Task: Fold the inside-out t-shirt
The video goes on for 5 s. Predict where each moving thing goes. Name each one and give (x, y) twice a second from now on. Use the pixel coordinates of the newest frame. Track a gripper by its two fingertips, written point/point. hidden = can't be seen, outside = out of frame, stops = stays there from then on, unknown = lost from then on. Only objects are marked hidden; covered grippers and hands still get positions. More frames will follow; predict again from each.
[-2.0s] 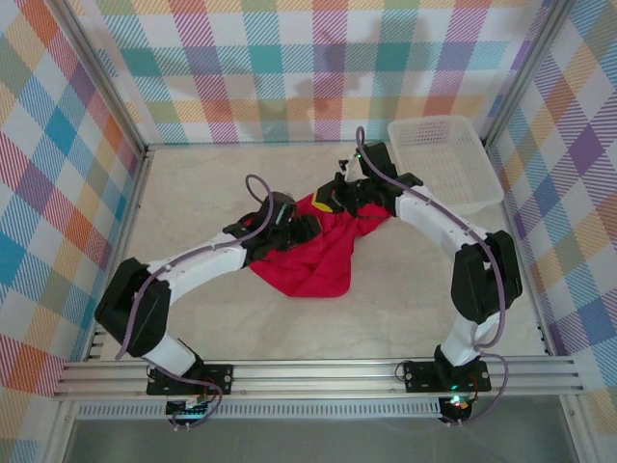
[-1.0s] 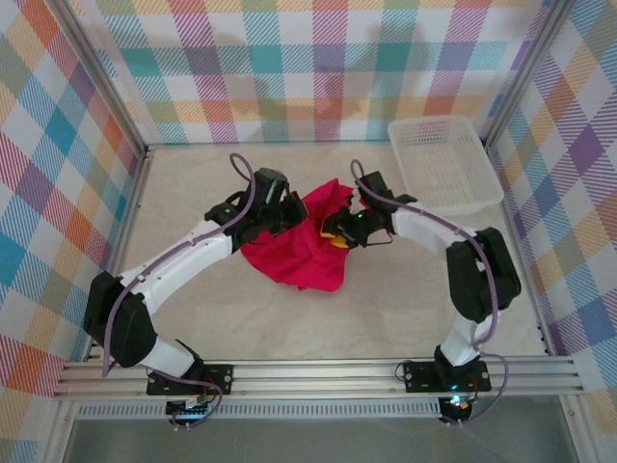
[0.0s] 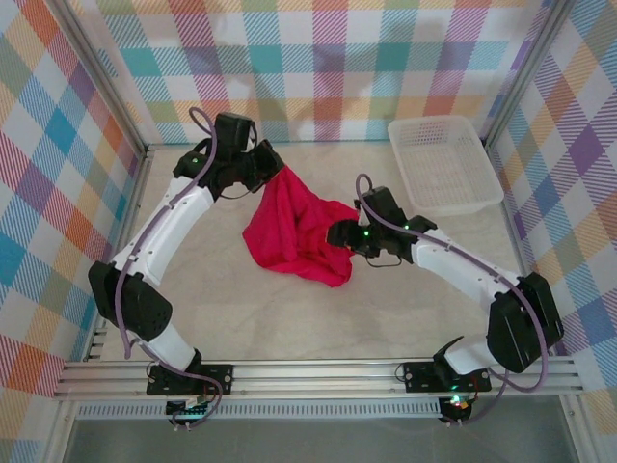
red t-shirt: (299, 231) (305, 230) (275, 203) (293, 237) (291, 243) (288, 248) (286, 246) (281, 241) (282, 242) (282, 242) (296, 215)
robot's left gripper: (281, 166)/(281, 166) (278, 163)/(278, 163) (220, 147)/(220, 147) (246, 175)/(246, 175) (260, 181)/(260, 181) (259, 180)/(259, 180) (247, 174)/(247, 174) (240, 172)/(240, 171) stops
robot's right gripper: (330, 239)/(348, 245) (303, 218)/(312, 222) (305, 183)/(306, 183) (348, 201)/(349, 201) (319, 224)/(330, 227) (280, 237)/(296, 240) (288, 227)/(289, 227) (281, 210)/(295, 213) (266, 237)/(280, 239) (272, 234)/(273, 234) (280, 177)/(281, 177)

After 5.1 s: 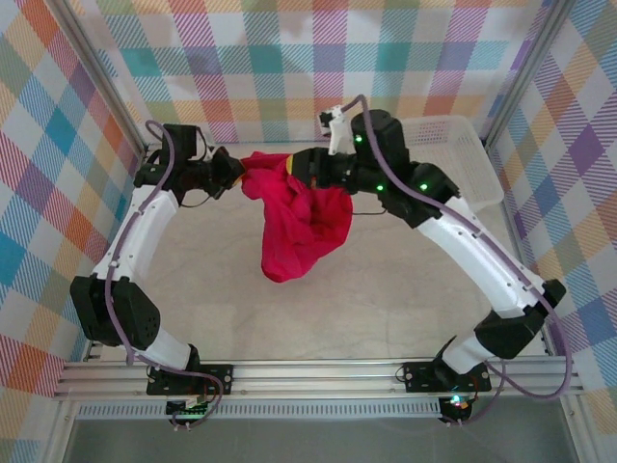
red t-shirt: (299, 209) (303, 235) (305, 245) (305, 244) (292, 229) (291, 217) (299, 211) (293, 234) (293, 233) (301, 236) (317, 242)
robot's left gripper: (242, 172)/(242, 172) (247, 201)/(257, 191) (297, 223)/(310, 217) (307, 211)/(307, 210) (294, 154)/(294, 154) (243, 105)/(243, 104) (215, 137)/(215, 136) (245, 178)/(245, 178) (247, 175)/(248, 174) (238, 178)/(244, 169) (242, 222)/(254, 208)
robot's right gripper: (289, 162)/(290, 162) (297, 189)/(298, 189) (298, 186)/(299, 187) (303, 182)/(313, 188) (303, 239)/(320, 248) (328, 242)/(329, 243) (378, 212)/(378, 212) (333, 227)/(352, 233) (266, 207)/(285, 207) (278, 196)/(279, 196) (386, 249)/(387, 250)

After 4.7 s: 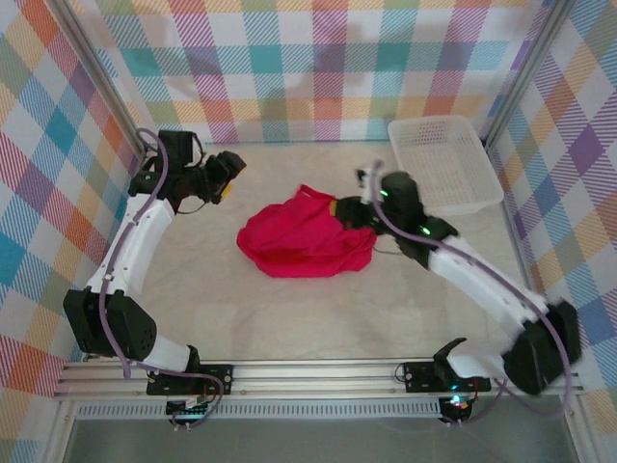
red t-shirt: (307, 237) (324, 246) (329, 248) (313, 247) (298, 246) (293, 247) (292, 247) (291, 247) (298, 244) (301, 242) (302, 237)
robot's left gripper: (232, 186)/(244, 169) (251, 239)/(265, 226) (288, 243)/(288, 243) (205, 132)/(205, 132) (230, 199)/(230, 199) (234, 228)/(250, 220) (246, 266)/(270, 259) (248, 265)/(262, 261) (249, 247)/(271, 242) (288, 253)/(317, 257) (298, 235)/(298, 235)
robot's right gripper: (332, 206)/(333, 206) (396, 247)/(397, 247) (393, 235)/(393, 235) (390, 151)/(391, 151) (380, 225)/(381, 226) (376, 237)/(390, 247) (351, 276)/(370, 281) (360, 273)/(361, 274) (352, 217)/(353, 217) (347, 206)/(348, 206) (355, 196)/(356, 197)

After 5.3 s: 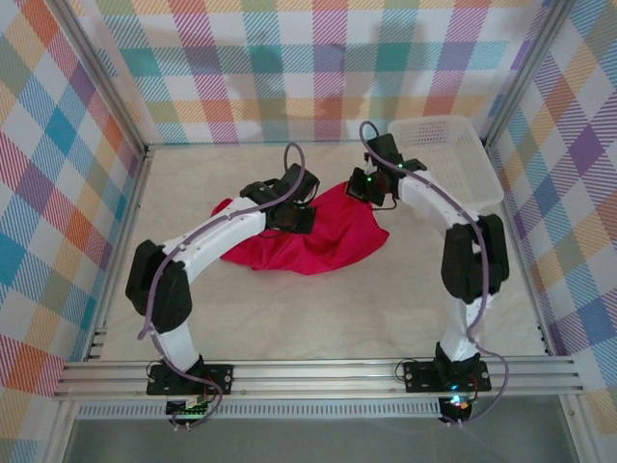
red t-shirt: (303, 232) (298, 237) (293, 241) (292, 240) (292, 239) (291, 237) (292, 232) (292, 233) (293, 236) (293, 235) (296, 231)
robot's left gripper: (301, 223)/(301, 223) (292, 233)/(293, 233) (292, 234)/(292, 234) (277, 223)/(277, 223) (278, 221)/(278, 221) (278, 222)/(279, 222) (279, 215)/(280, 215) (276, 222)/(288, 218) (311, 235)/(325, 232) (309, 225)/(320, 223) (313, 215)/(314, 215)
robot's right gripper: (350, 193)/(351, 193) (332, 233)/(338, 235) (308, 245)/(315, 246) (313, 212)/(313, 213) (322, 230)/(330, 232) (298, 226)/(308, 228) (314, 203)/(315, 203) (336, 213)/(336, 214) (331, 214)/(331, 214) (328, 211)/(329, 212) (331, 208)/(331, 209)

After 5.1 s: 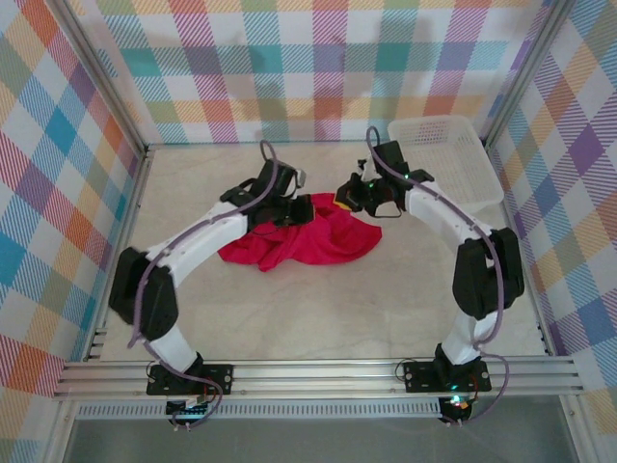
robot's left gripper: (311, 215)/(311, 215) (292, 251)/(292, 251) (299, 256)/(299, 256) (296, 251)/(296, 251) (298, 248)/(298, 248) (296, 251)/(296, 251) (295, 253)/(296, 253) (294, 253)/(294, 253) (293, 235)/(293, 234) (262, 231)/(278, 227) (234, 252)/(249, 245)
robot's right gripper: (336, 200)/(336, 201) (335, 200)/(335, 200) (331, 222)/(339, 227) (306, 250)/(311, 253) (316, 213)/(317, 214) (342, 217)/(346, 218) (317, 248)/(330, 250) (316, 235)/(317, 235) (345, 207)/(346, 207) (379, 232)/(380, 232) (398, 225)/(398, 225)

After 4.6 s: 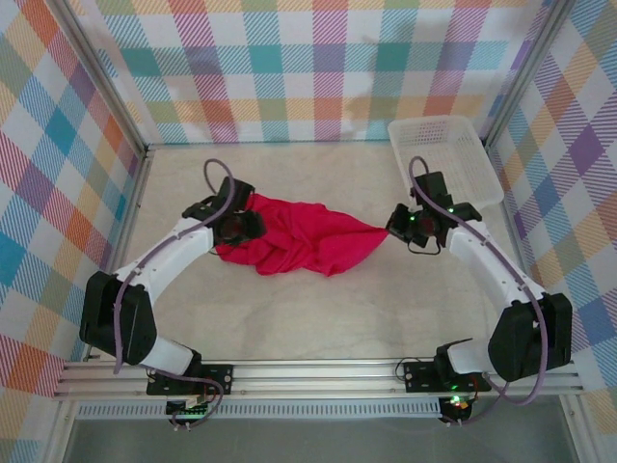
red t-shirt: (293, 235) (302, 222) (311, 209) (312, 209) (301, 229) (290, 249) (288, 253) (288, 253) (290, 243) (291, 235) (291, 235)
robot's left gripper: (243, 234)/(259, 229) (238, 255)/(252, 248) (241, 227)/(241, 227) (171, 140)/(171, 140) (111, 122)/(111, 122) (178, 171)/(198, 156) (197, 220)/(214, 203) (215, 261)/(232, 246) (206, 216)/(224, 203) (310, 281)/(331, 286) (330, 286)/(333, 287)
robot's right gripper: (389, 229)/(389, 229) (397, 225)/(398, 225) (400, 205)/(401, 206) (431, 130)/(432, 130) (458, 114)/(459, 115) (391, 119)/(401, 127) (340, 174)/(358, 180) (350, 262)/(367, 267) (353, 212)/(367, 217) (375, 273)/(384, 277) (365, 280)/(373, 284)

